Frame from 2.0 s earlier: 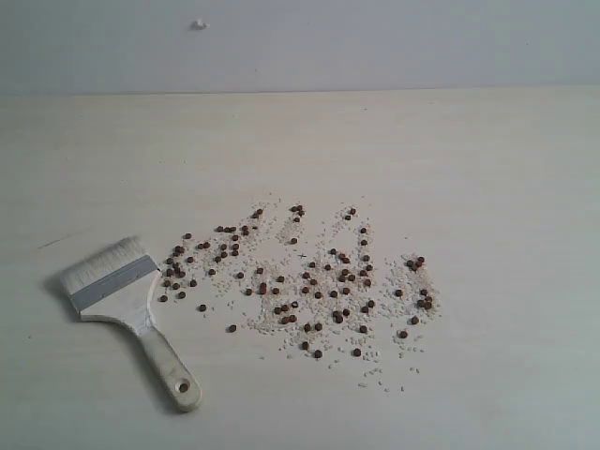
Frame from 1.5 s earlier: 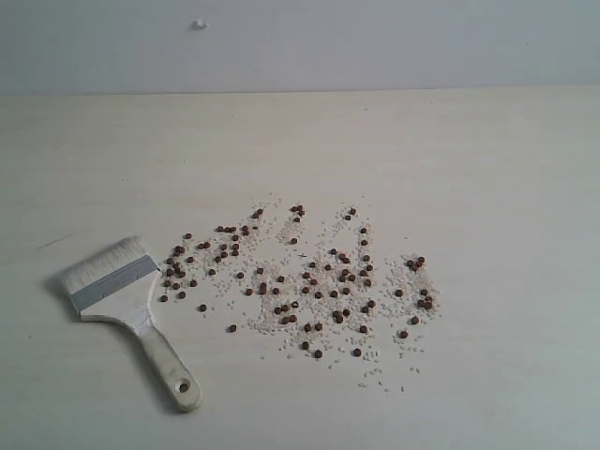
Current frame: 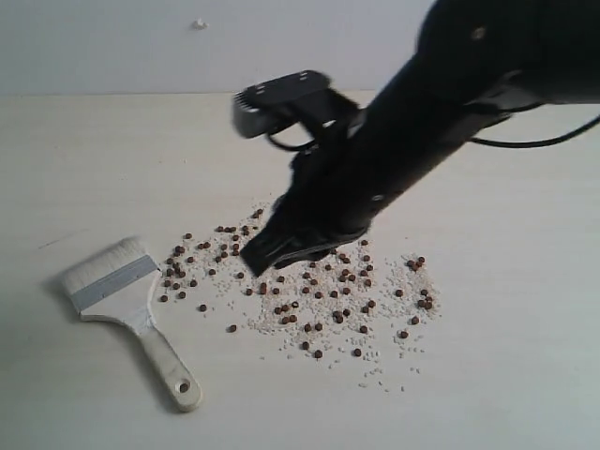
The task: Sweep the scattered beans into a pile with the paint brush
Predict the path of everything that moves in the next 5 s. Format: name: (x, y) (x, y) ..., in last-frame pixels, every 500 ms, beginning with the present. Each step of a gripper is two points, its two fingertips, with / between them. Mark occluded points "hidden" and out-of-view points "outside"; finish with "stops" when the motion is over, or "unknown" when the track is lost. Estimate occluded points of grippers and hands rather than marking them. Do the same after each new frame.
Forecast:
robot's right gripper: (281, 256)/(292, 248) (123, 297)/(160, 267) (134, 314)/(178, 281) (111, 334)/(161, 294) (124, 348)/(172, 308) (122, 341)/(169, 303) (119, 349)/(166, 308) (119, 358)/(166, 317) (125, 353)/(167, 317) (137, 342)/(176, 310) (123, 356)/(163, 323)

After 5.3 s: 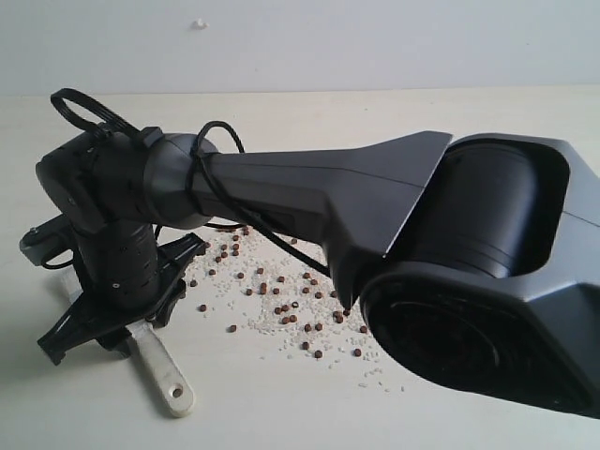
white paint brush: (127, 312) (129, 300) (131, 288) (114, 255) (235, 239) (340, 227) (387, 232) (400, 240) (388, 246) (377, 247) (369, 245)
robot's left gripper: outside outside outside outside outside outside outside outside outside (77, 93)/(78, 93) (189, 206)/(189, 206)
robot's right gripper: (127, 351)/(165, 321) (138, 344)/(163, 323) (154, 319)/(177, 296) (140, 284)/(165, 260) (233, 265)/(258, 240) (386, 261)/(409, 235) (433, 258)/(452, 230) (426, 269)/(444, 243) (416, 277)/(436, 251) (393, 280)/(412, 256) (393, 257)/(412, 235)

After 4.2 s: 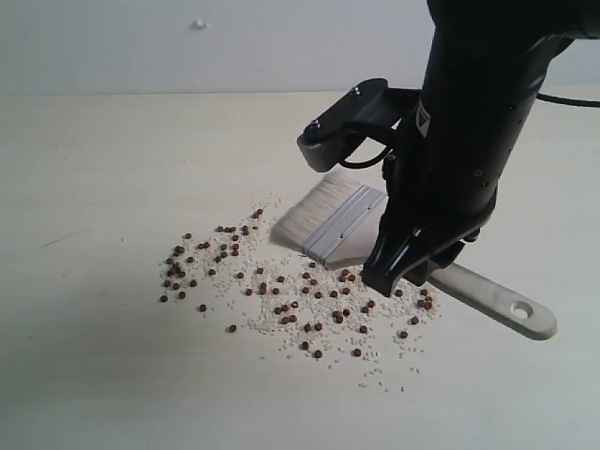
white paint brush: (382, 247) (374, 246) (365, 245) (352, 241) (323, 236) (306, 242) (302, 241) (302, 241) (300, 238) (268, 191) (246, 152)
robot's left gripper: outside (174, 166)/(174, 166) (206, 207)/(206, 207) (255, 168)/(236, 223) (258, 163)/(238, 220) (268, 168)/(246, 226) (277, 208)/(270, 224) (275, 206)/(267, 222) (271, 203)/(264, 219) (247, 198)/(248, 215) (224, 169)/(233, 181)
robot's right gripper: (409, 276)/(428, 250) (383, 283)/(401, 258) (391, 256)/(410, 236) (366, 264)/(384, 248) (351, 276)/(366, 263) (321, 273)/(336, 263) (323, 275)/(337, 265) (314, 272)/(340, 258) (342, 271)/(368, 246) (411, 179)/(442, 137) (500, 154)/(553, 110)

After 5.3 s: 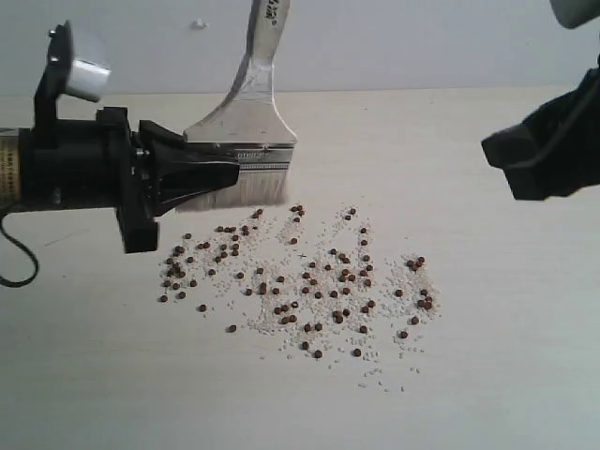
white paint brush: (246, 122) (216, 178) (216, 181) (216, 183) (216, 180) (216, 179) (214, 169) (213, 158) (212, 150) stops
robot's left gripper: (240, 160)/(245, 171) (207, 227)/(207, 238) (206, 231)/(207, 243) (206, 230)/(207, 241) (207, 227)/(207, 239) (207, 226)/(207, 238) (207, 199)/(209, 211) (207, 190)/(209, 202) stops
robot's right gripper: (486, 148)/(545, 114) (444, 102)/(484, 84) (535, 86)/(535, 86) (547, 150)/(548, 150) (509, 149)/(510, 149) (389, 166)/(389, 165) (324, 122)/(325, 120) (266, 91)/(284, 57) (189, 100)/(205, 58) (188, 61)/(207, 34) (182, 34)/(194, 23)

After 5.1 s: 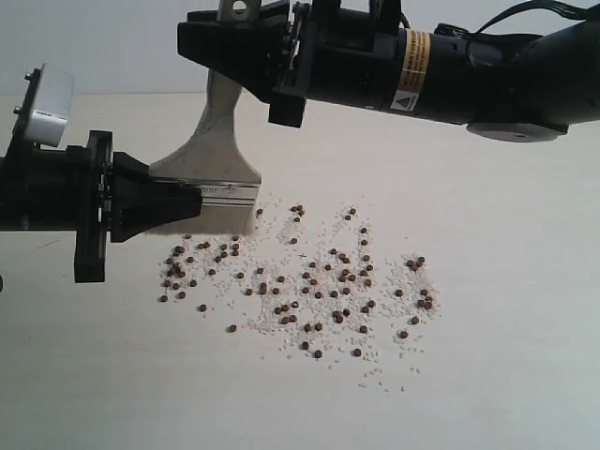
white paint brush: (211, 148) (218, 152) (269, 131) (319, 109) (370, 139) (412, 172) (419, 173) (425, 176) (315, 191) (205, 205) (147, 227)
robot's left gripper: (207, 192)/(209, 204) (205, 178)/(210, 205) (202, 168)/(212, 209) (203, 186)/(206, 203) (127, 151)/(127, 151) outside outside stops
robot's right gripper: (179, 36)/(187, 27) (180, 37)/(184, 32) (197, 28)/(202, 24) outside outside (409, 64)/(418, 63) (412, 77)/(420, 76) (480, 51)/(489, 51) (329, 56)/(338, 58) (195, 106)/(206, 108) (174, 135)/(183, 138)

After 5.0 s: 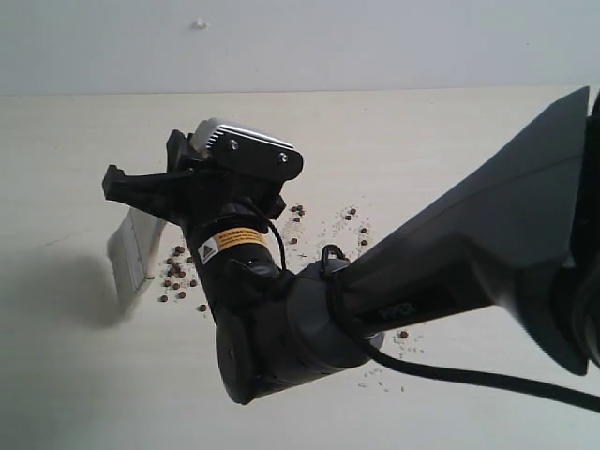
white paint brush: (148, 230) (194, 230) (240, 230) (242, 206) (158, 200) (164, 241) (246, 254) (277, 244) (250, 183) (251, 177) (298, 174)
brown beans and white grains: (303, 282) (311, 283) (320, 283) (322, 283) (322, 283) (322, 283) (329, 284) (332, 284) (333, 284) (333, 284) (338, 286)
robot's right gripper: (179, 139)/(188, 141) (233, 142)/(242, 143) (271, 131)/(281, 131) (231, 91)/(242, 92) (166, 81)/(177, 83) (186, 142)/(196, 143) (248, 160)/(258, 160) (270, 145)/(280, 144) (270, 85)/(281, 87) (279, 85)/(287, 89) (344, 94)/(353, 95)

